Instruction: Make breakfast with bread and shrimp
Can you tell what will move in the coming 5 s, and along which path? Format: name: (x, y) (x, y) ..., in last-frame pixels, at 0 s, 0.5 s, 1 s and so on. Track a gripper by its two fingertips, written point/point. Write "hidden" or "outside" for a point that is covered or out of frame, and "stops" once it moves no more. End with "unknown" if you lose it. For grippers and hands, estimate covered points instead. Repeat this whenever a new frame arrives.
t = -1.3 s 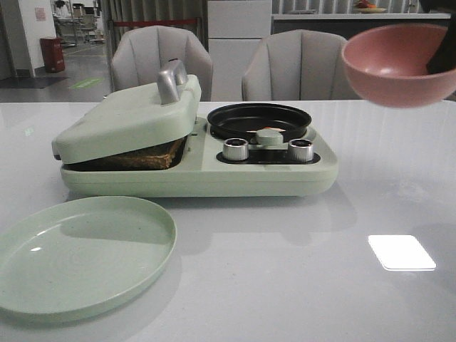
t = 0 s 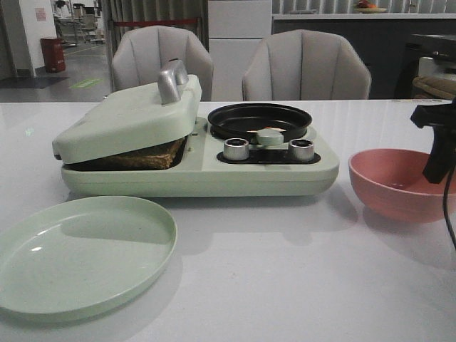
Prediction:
robot's right gripper: (433, 179)/outside outside outside outside outside stops

